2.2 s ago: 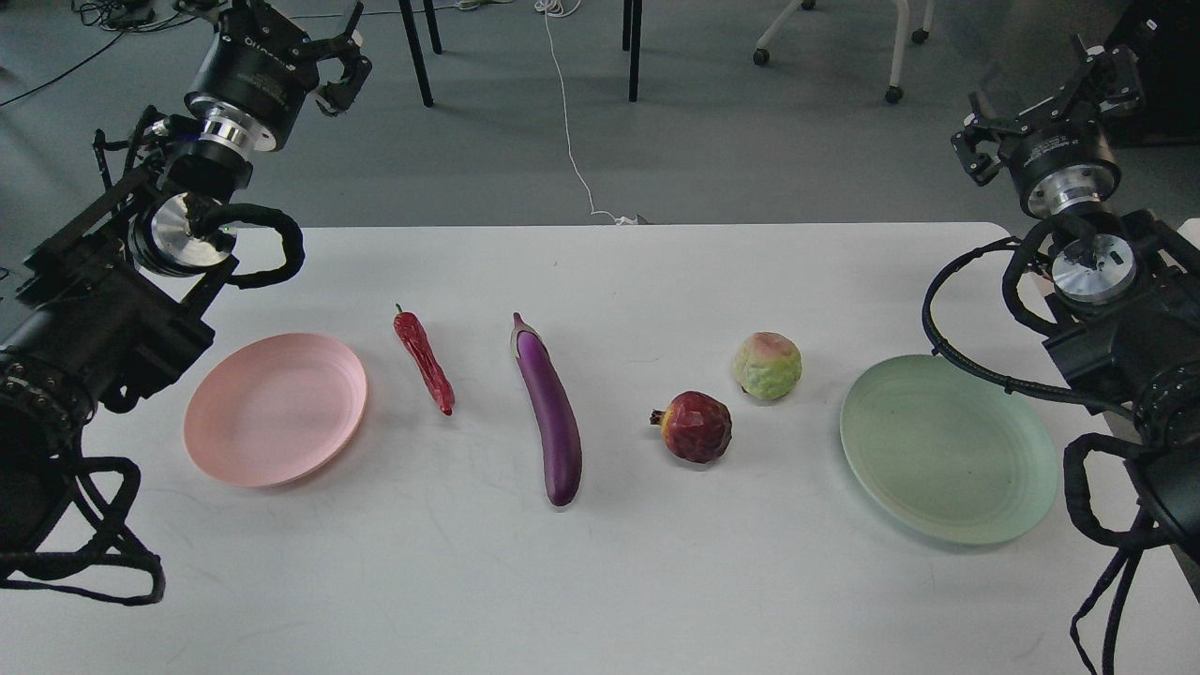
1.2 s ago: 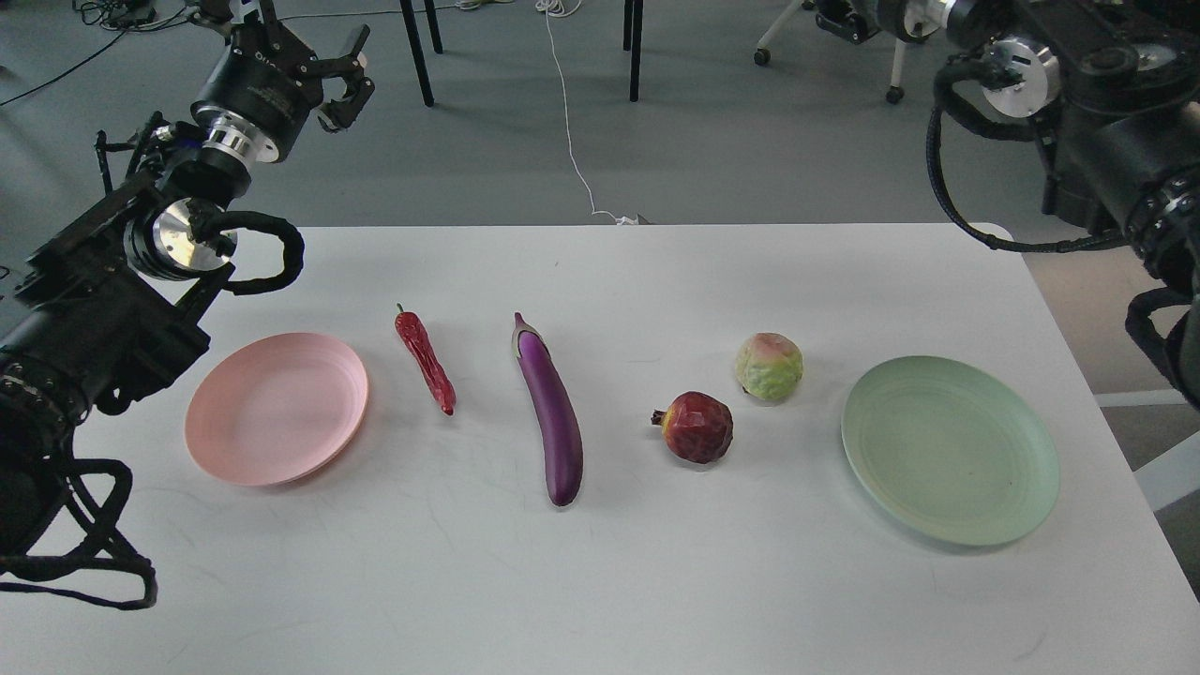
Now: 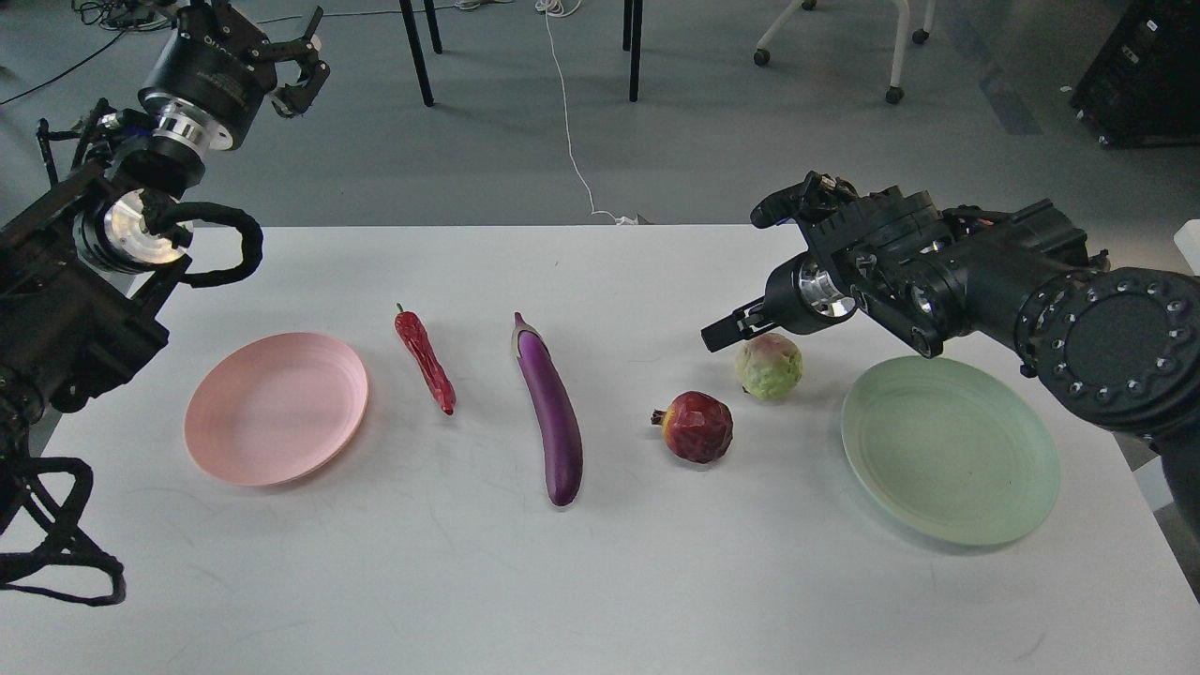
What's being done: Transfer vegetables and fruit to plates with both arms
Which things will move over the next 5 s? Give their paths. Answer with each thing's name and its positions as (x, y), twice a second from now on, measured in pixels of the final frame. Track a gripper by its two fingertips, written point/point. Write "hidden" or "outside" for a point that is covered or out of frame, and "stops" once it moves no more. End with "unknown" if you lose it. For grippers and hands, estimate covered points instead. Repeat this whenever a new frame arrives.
green-pink round fruit: (767, 366) (767, 366) (783, 359) (804, 341) (900, 380) (946, 411) (993, 442) (994, 443) stops
dark red pomegranate: (696, 427) (696, 427) (696, 427) (696, 427) (696, 427) (696, 427) (696, 427) (707, 412) (766, 398) (895, 409) (926, 435)
left gripper: (319, 7)/(210, 0) (300, 7)/(191, 0) (302, 11)/(193, 0) (304, 13)/(195, 0) (305, 12)/(196, 0) (306, 14)/(197, 0) (307, 15)/(199, 0) (305, 22)/(196, 0) (304, 30)/(195, 0) (310, 33)/(199, 0) (324, 45)/(217, 2)
right gripper: (707, 345)/(705, 330) (714, 364)/(713, 347) (739, 359)/(742, 344) (761, 345)/(768, 330) (798, 368)/(806, 355) (764, 383)/(766, 370) (730, 397)/(727, 384) (693, 411)/(688, 395) (751, 410)/(747, 391) (878, 418)/(874, 400) (896, 424)/(892, 407)

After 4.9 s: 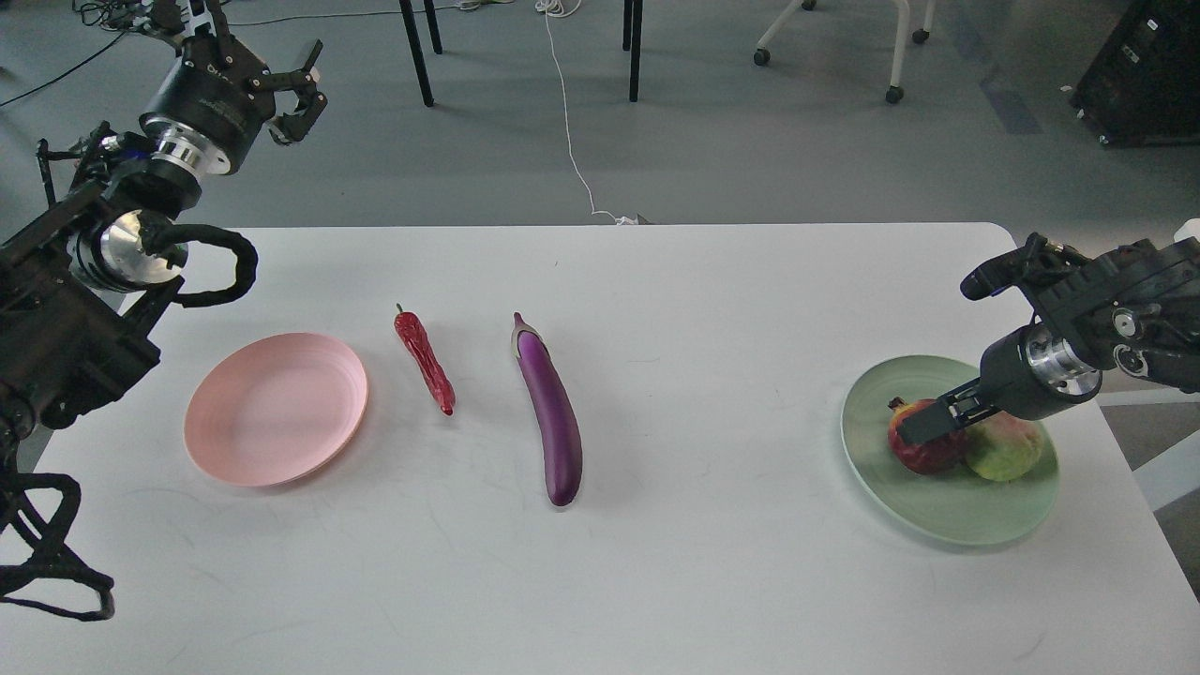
red chili pepper: (424, 360) (424, 360) (424, 360) (424, 360) (424, 360) (428, 358) (439, 360) (264, 351) (250, 378) (253, 407) (253, 407)
left gripper: (319, 41)/(210, 0) (376, 124)/(293, 98) (453, 242)/(407, 243) (499, 337)/(483, 361) (474, 357)/(464, 379) (459, 367)/(450, 390) (452, 367)/(444, 390) (277, 354)/(268, 381) (357, 314)/(345, 342) (462, 275)/(447, 303) (554, 367)/(539, 396)
right gripper: (906, 439)/(900, 424) (913, 346)/(934, 313) (940, 231)/(999, 176) (957, 168)/(1043, 101) (933, 195)/(1025, 135) (925, 197)/(1011, 131) (930, 197)/(1024, 135) (932, 199)/(1024, 137) (948, 203)/(1035, 138) (966, 208)/(1049, 138) (980, 198)/(1067, 129)

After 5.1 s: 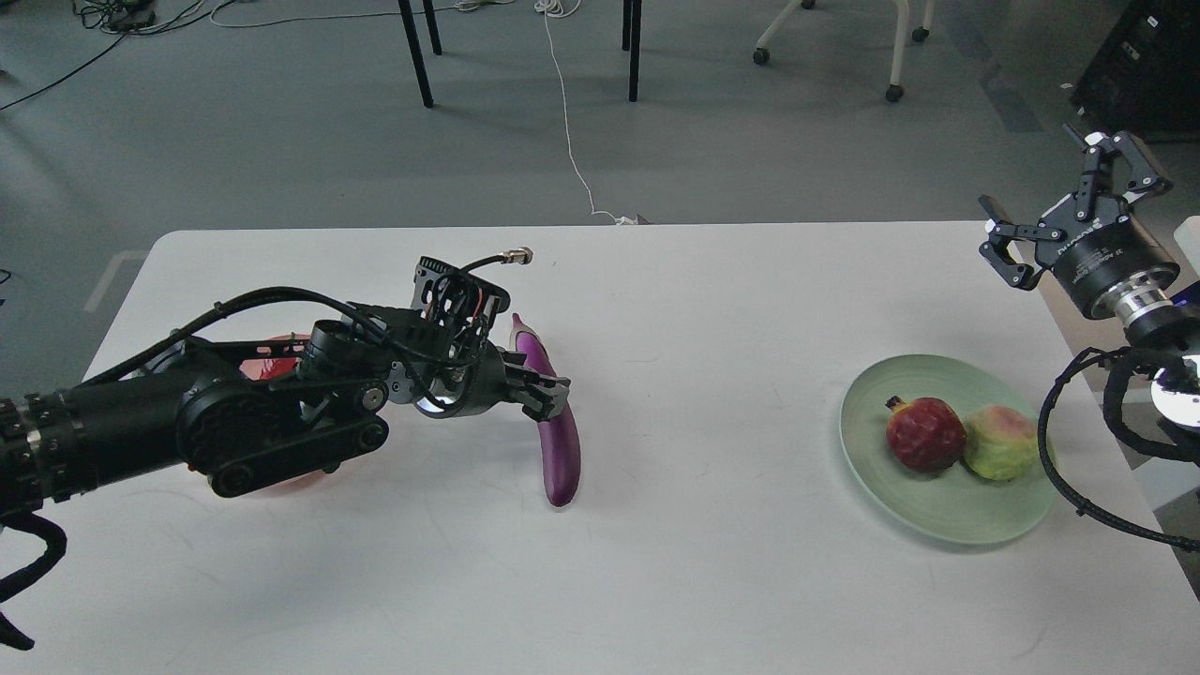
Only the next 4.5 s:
purple eggplant: (551, 411) (552, 410) (554, 410) (546, 416) (529, 409) (455, 381) (297, 379) (298, 407) stops
left gripper: (570, 383)/(555, 412) (581, 397)/(568, 427) (589, 402)/(574, 431) (580, 407)/(564, 436) (557, 394)/(545, 422) (479, 367)/(468, 394) (320, 358)/(308, 387) (331, 356)/(314, 378) (374, 173)/(350, 154) (399, 107)/(364, 21)
right gripper: (982, 197)/(1071, 128) (978, 198)/(1066, 128) (976, 198)/(1062, 128) (973, 202)/(1057, 131) (974, 202)/(1059, 131) (980, 201)/(1066, 129) (990, 202)/(1077, 129) (1018, 197)/(1096, 128) (1084, 160)/(1092, 121) (1082, 116)/(1102, 60)

